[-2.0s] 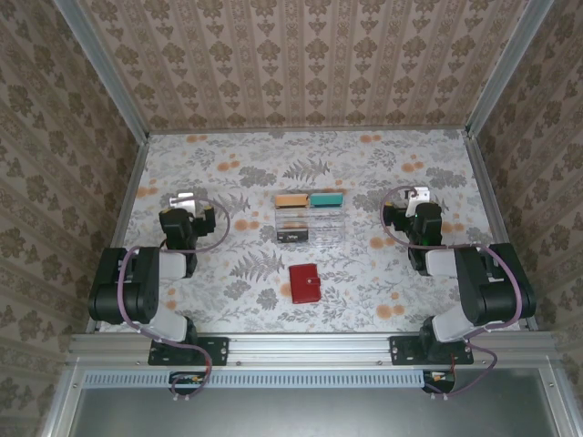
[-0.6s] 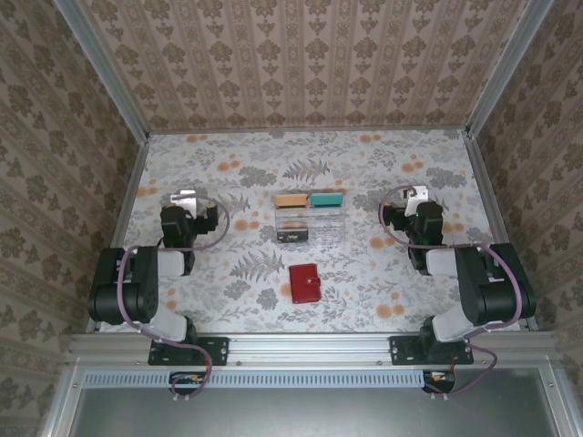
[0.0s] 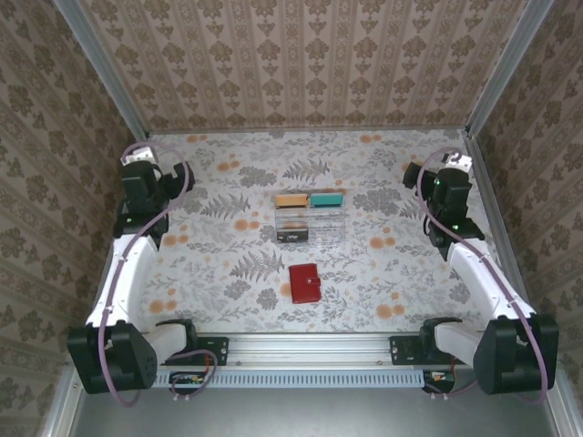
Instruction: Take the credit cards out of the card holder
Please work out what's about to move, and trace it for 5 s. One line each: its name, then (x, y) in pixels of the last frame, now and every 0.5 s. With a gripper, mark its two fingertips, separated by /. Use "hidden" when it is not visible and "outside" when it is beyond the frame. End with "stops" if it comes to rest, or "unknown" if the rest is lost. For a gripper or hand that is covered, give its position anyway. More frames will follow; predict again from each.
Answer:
red card holder: (304, 283) (304, 283) (304, 283) (304, 283) (304, 283) (303, 282) (297, 283) (292, 283) (289, 282) (283, 280) (291, 281)
robot's left gripper: (149, 180)/(182, 168) (206, 231)/(235, 220) (217, 258)/(245, 246) (217, 263)/(245, 252) (219, 264)/(246, 252) (233, 262)/(254, 252) (271, 256)/(272, 256) (289, 272)/(289, 272) (272, 267)/(284, 259) (249, 250)/(265, 240) (250, 256)/(264, 248)
robot's right gripper: (417, 167)/(450, 179) (364, 202)/(399, 203) (312, 270)/(328, 264) (298, 282)/(311, 276) (302, 285)/(313, 280) (310, 282)/(311, 282) (303, 283)/(303, 283) (300, 281)/(301, 281) (306, 271)/(307, 271) (294, 262)/(295, 261) (326, 269)/(333, 268)

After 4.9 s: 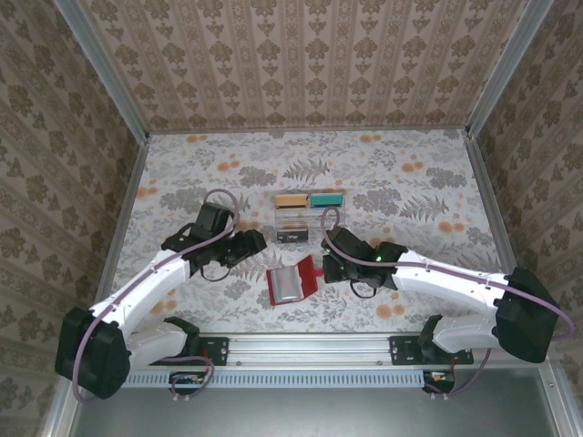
robot's left gripper: (248, 254)/(264, 246) (261, 262)/(272, 258) (267, 274)/(277, 271) (270, 281)/(282, 277) (281, 273)/(294, 269) (298, 268)/(309, 265) (298, 268)/(305, 266) (286, 262)/(293, 259) (270, 277)/(277, 274) (268, 280)/(275, 277) (269, 284)/(276, 281)
robot's right gripper: (327, 266)/(329, 266) (317, 277)/(330, 274) (319, 278)/(323, 278) (318, 279)/(322, 278) (316, 281)/(323, 280) (317, 274)/(330, 273) (312, 273)/(321, 272) (298, 281)/(305, 280) stops

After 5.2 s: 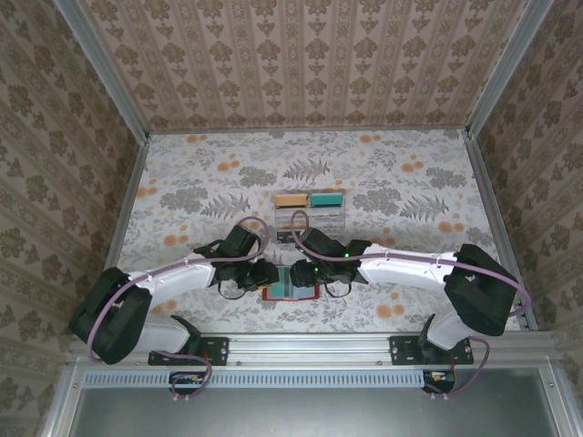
robot's right gripper: (295, 278)/(306, 276) (288, 277)/(294, 276) (293, 283)/(297, 283) (291, 284)/(296, 284) (296, 283)/(297, 283) (301, 282)/(303, 282) (297, 280)/(301, 280) (295, 281)/(300, 282) (297, 282)/(297, 282) (304, 282)/(304, 282) (299, 281)/(306, 282)

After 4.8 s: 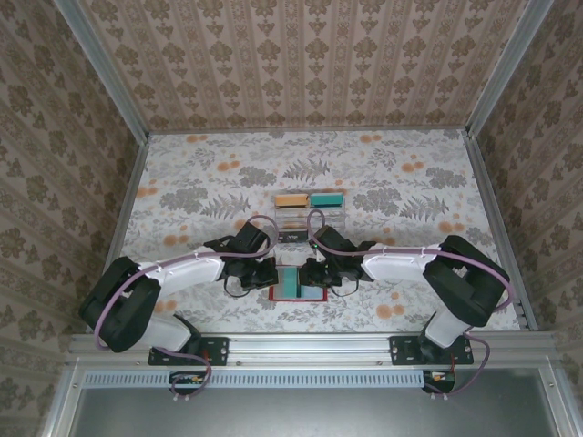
teal credit card: (292, 282) (290, 281) (301, 279) (310, 265) (310, 247) hidden hidden hidden hidden hidden hidden
robot's left gripper: (275, 282)/(275, 282) (275, 282)/(275, 282) (275, 282)/(275, 282) (272, 282)/(273, 282) (260, 253)/(277, 248) (242, 244)/(269, 235) (234, 243)/(261, 233) stops
robot's right gripper: (301, 281)/(307, 282) (299, 281)/(302, 281) (309, 278)/(309, 278) (322, 269)/(323, 270) (317, 230)/(317, 229) (324, 206)/(325, 206) (329, 202)/(329, 202) (328, 199)/(328, 199) (327, 202)/(327, 200) (325, 201)/(326, 188) (326, 198)/(328, 183)

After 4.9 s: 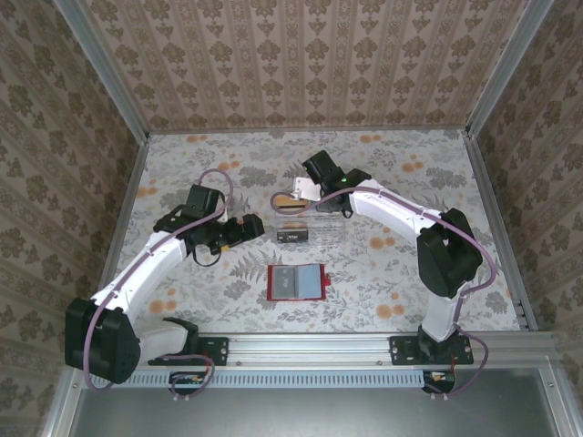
robot's left gripper: (234, 242)/(260, 231) (237, 241)/(262, 230) (256, 256)/(273, 249) (266, 270)/(279, 265) (271, 275)/(283, 271) (273, 279)/(285, 275) (279, 282)/(290, 279) (287, 276)/(299, 273) (307, 270)/(318, 267) (306, 267)/(317, 265) (281, 277)/(281, 277)
robot's right gripper: (326, 199)/(328, 184) (326, 194)/(333, 177) (333, 211)/(334, 211) (320, 273)/(325, 272) (316, 282)/(322, 281) (315, 284)/(320, 284) (314, 285)/(320, 284) (314, 285)/(320, 284) (323, 276)/(331, 276) (328, 277)/(338, 277) (305, 275)/(312, 275)

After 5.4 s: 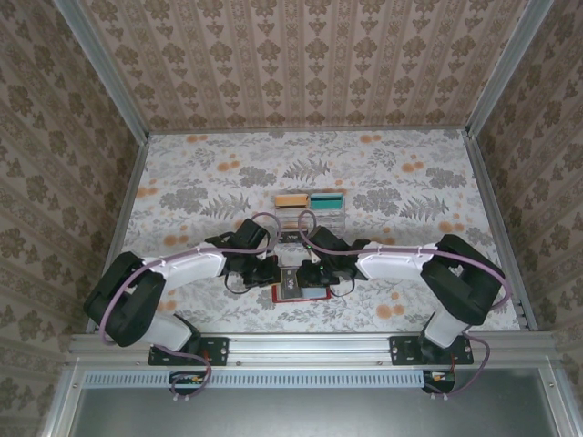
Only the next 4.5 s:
black credit card: (291, 283) (291, 283) (297, 282) (298, 281) (302, 279) (317, 266) (313, 244) hidden hidden hidden
robot's left gripper: (279, 281)/(279, 281) (279, 282)/(279, 282) (279, 282)/(279, 282) (280, 282)/(280, 282) (280, 282)/(280, 282) (280, 282)/(280, 281) (268, 260)/(278, 257) (233, 246)/(257, 234) (226, 248)/(250, 234) (224, 248)/(248, 233)
robot's right gripper: (300, 282)/(305, 282) (298, 284)/(301, 284) (307, 281)/(308, 281) (302, 280)/(308, 281) (309, 276)/(310, 277) (329, 269)/(329, 269) (319, 236)/(319, 235) (303, 232)/(303, 231) (300, 233)/(300, 233) (295, 232)/(295, 231)

